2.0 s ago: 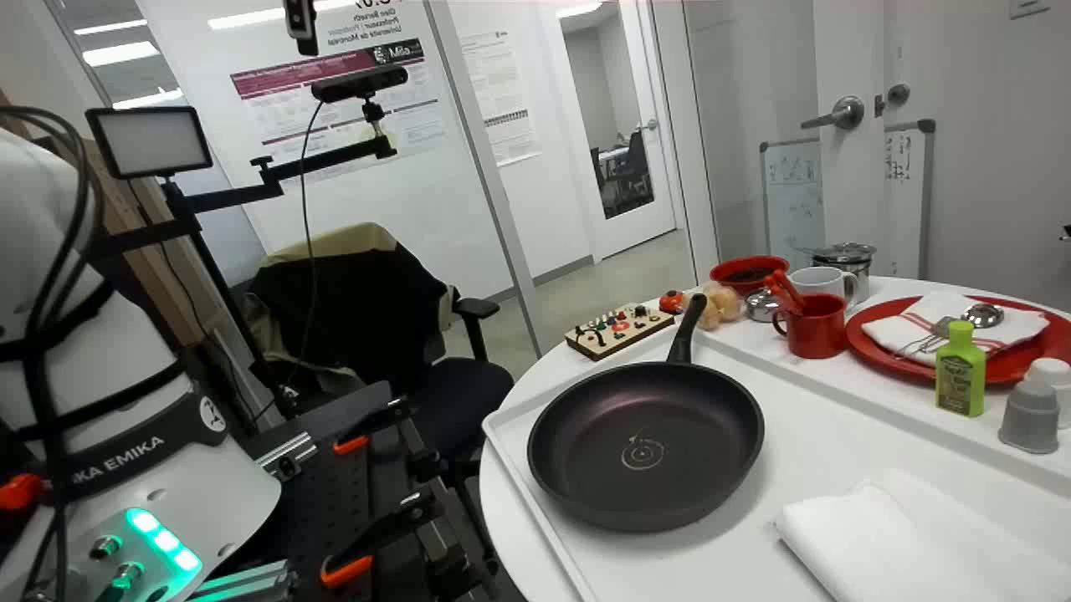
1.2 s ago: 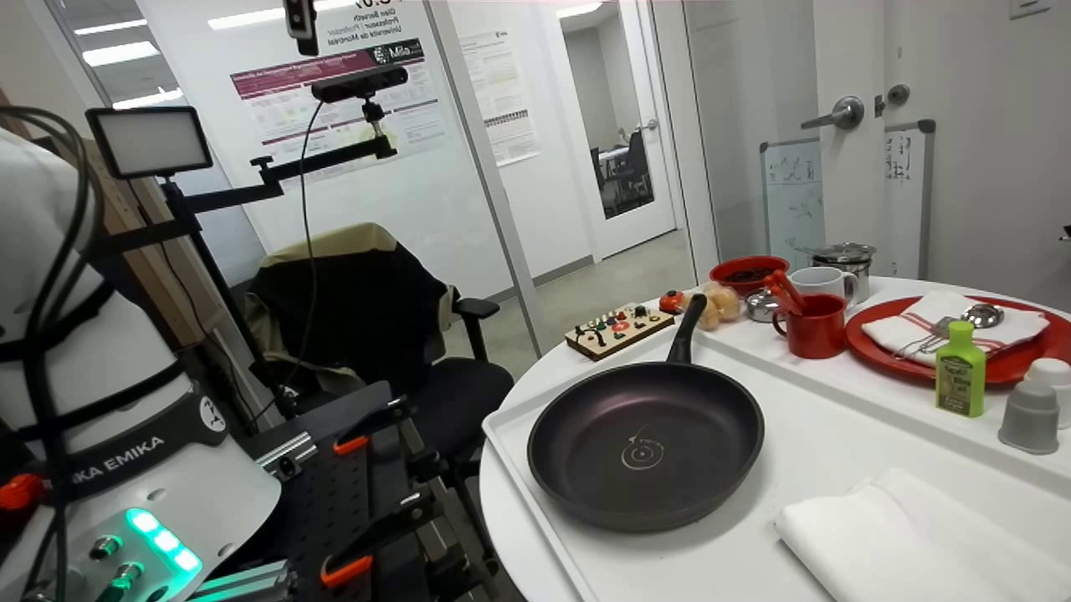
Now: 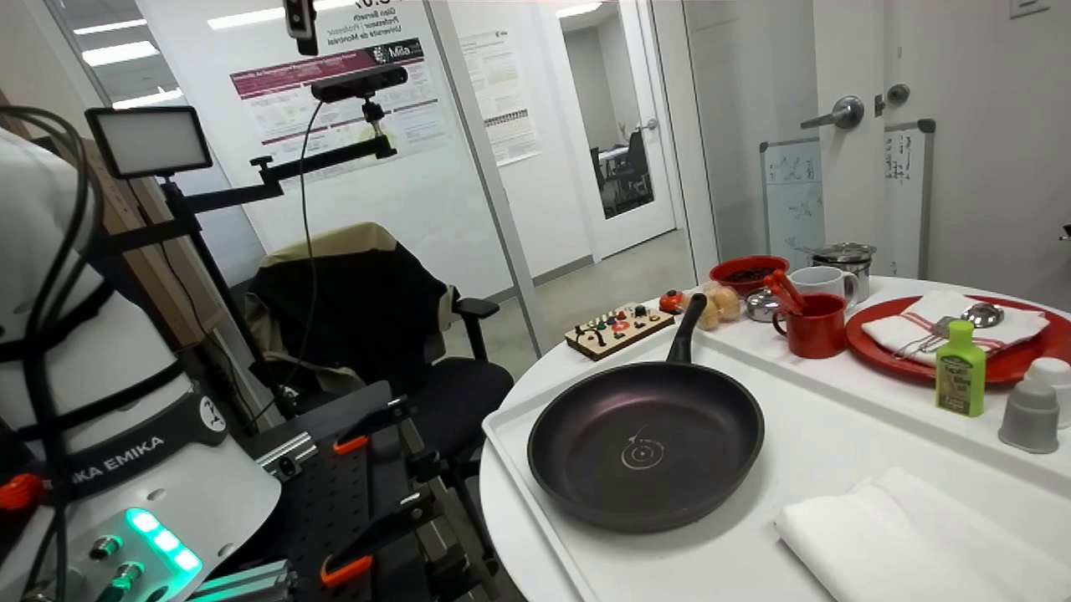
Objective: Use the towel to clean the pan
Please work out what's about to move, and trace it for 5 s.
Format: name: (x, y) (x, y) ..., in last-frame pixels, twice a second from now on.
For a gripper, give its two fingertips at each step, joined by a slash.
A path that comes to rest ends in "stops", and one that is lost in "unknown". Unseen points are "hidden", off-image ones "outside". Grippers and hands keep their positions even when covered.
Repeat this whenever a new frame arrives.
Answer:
gripper: (304, 37)/(313, 55) (304, 37)/(313, 55) (303, 34)/(312, 53) (336, 41)/(340, 58) (456, 72)/(451, 85) (589, 69)/(574, 81) (722, 82)/(692, 88) (823, 136)/(770, 138) (888, 198)/(810, 194) (937, 249)/(848, 235) (936, 248)/(848, 235)

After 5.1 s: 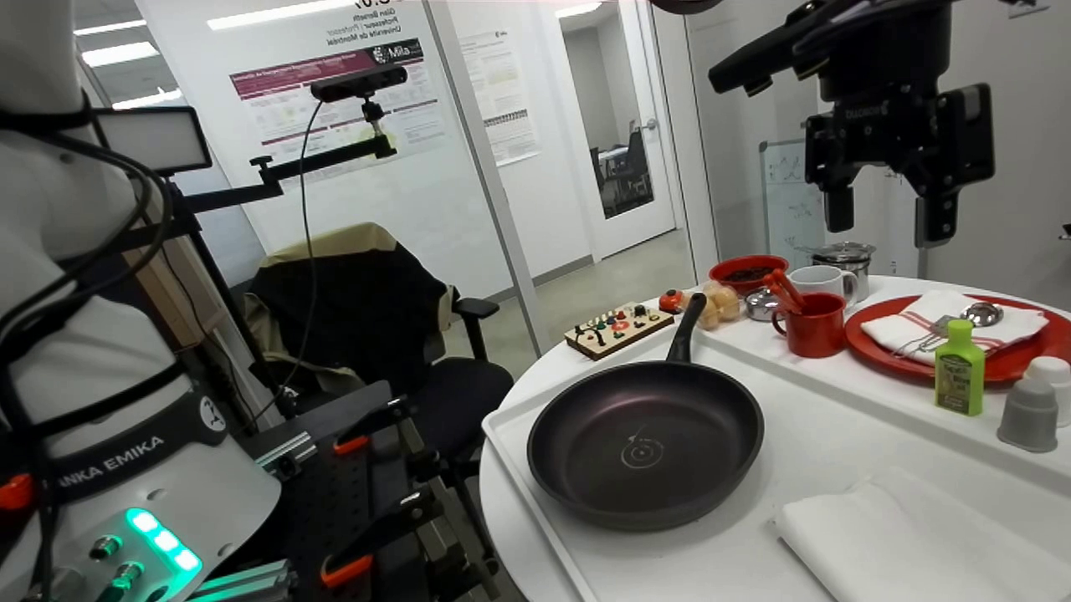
gripper: (935, 248)/(847, 235) (937, 278)/(849, 259) (969, 345)/(876, 313) (968, 415)/(876, 373) (988, 498)/(885, 436) (961, 551)/(853, 488) (944, 568)/(832, 509) (934, 554)/(824, 507) (923, 544)/(817, 500) (922, 548)/(816, 502) (911, 539)/(809, 496)

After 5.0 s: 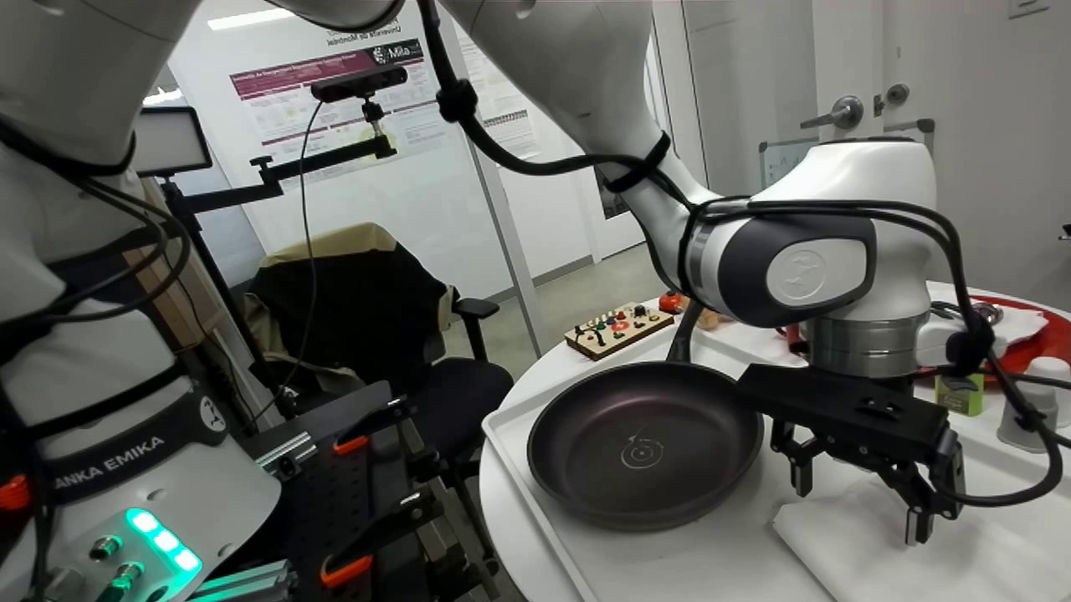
white towel with red stripes: (925, 552) (925, 552) (925, 555) (926, 553) (911, 539) (865, 513) (803, 482) (761, 471) (709, 461) (655, 451) (625, 446)
gripper: (911, 539)/(809, 496) (909, 547)/(815, 505) (877, 543)/(841, 526) (863, 537)/(858, 535) (867, 502)/(862, 500) (815, 438)/(811, 436) (738, 418)/(734, 417) (681, 413)/(678, 412) (638, 405)/(635, 405) (601, 398)/(598, 399) (601, 384)/(598, 385)

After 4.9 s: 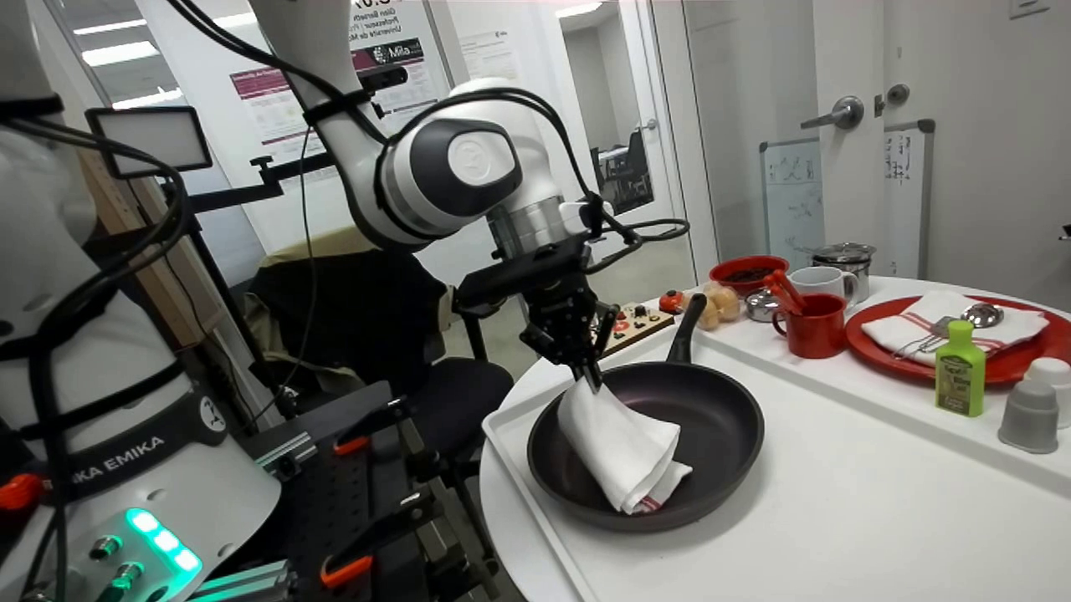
white towel with red stripes: (621, 447) (651, 440) (655, 446) (656, 450) (655, 451) (652, 455) (651, 460) (647, 467) (642, 472) (650, 470) (652, 453)
gripper: (597, 389)/(594, 389) (647, 377)/(644, 378) (680, 399)/(668, 400) (685, 399)/(663, 400) (692, 400)/(655, 402) (698, 407)/(631, 409) (671, 429)/(637, 429) (634, 462)/(630, 462) (621, 506)/(617, 505) (654, 480)/(650, 480) (658, 434)/(654, 434)

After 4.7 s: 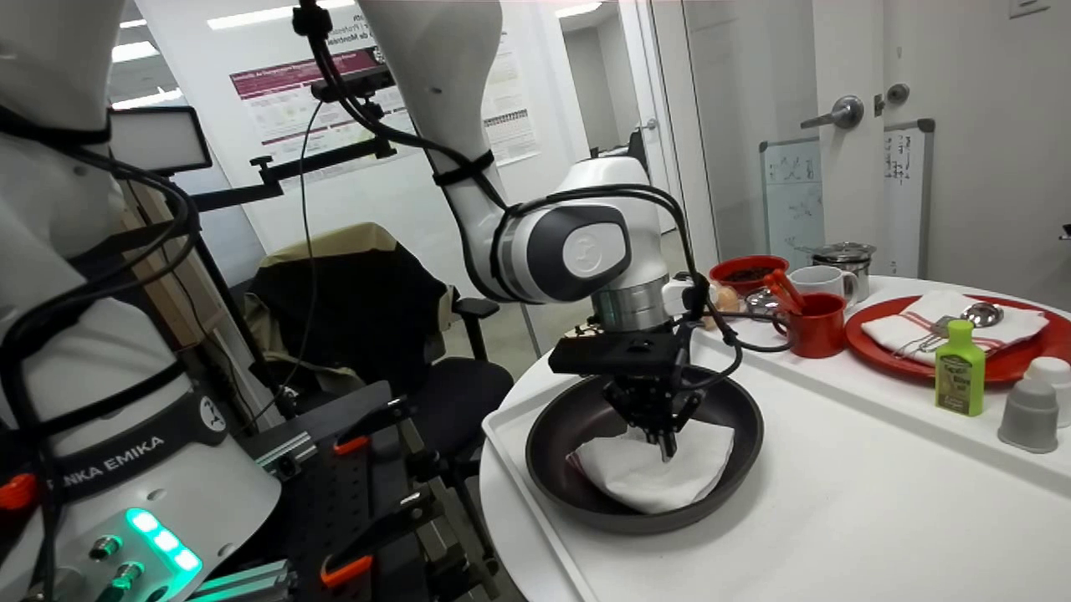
white towel with red stripes: (656, 467) (647, 442) (621, 431) (589, 461) (578, 469) (570, 458) (600, 440) (631, 431) (635, 431) (639, 431) (671, 445)
gripper: (667, 457)/(664, 456) (638, 418)/(635, 417) (599, 419)/(596, 418) (566, 485)/(563, 484) (566, 506)/(562, 506) (552, 477)/(549, 477) (579, 425)/(576, 426) (621, 397)/(617, 398) (624, 400)/(621, 401) (661, 405)/(658, 406) (727, 421)/(723, 421)

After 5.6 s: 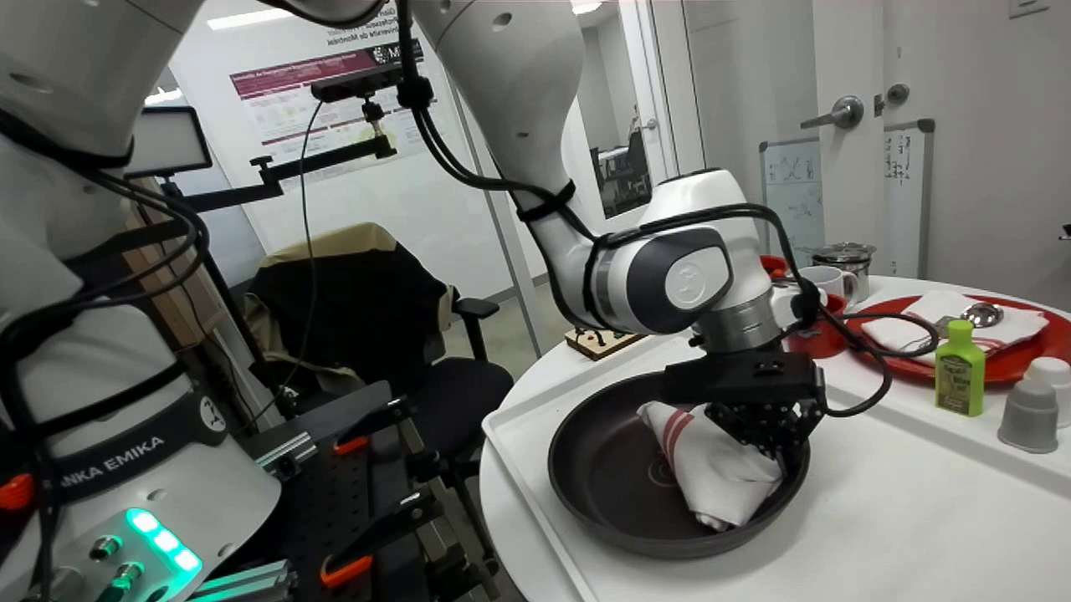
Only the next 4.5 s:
white towel with red stripes: (713, 462) (700, 473) (654, 497) (625, 498) (583, 478) (561, 461) (564, 454) (570, 446) (607, 433) (636, 423)
black frying pan: (679, 455) (678, 456) (659, 467) (659, 464) (653, 457) (649, 453) stops
gripper: (784, 470)/(779, 470) (769, 491)/(764, 491) (702, 533)/(698, 533) (663, 539)/(659, 540) (616, 511)/(612, 512) (584, 479)/(581, 481) (592, 465)/(589, 466) (613, 441)/(609, 442) (635, 396)/(631, 396) (658, 365)/(655, 366)

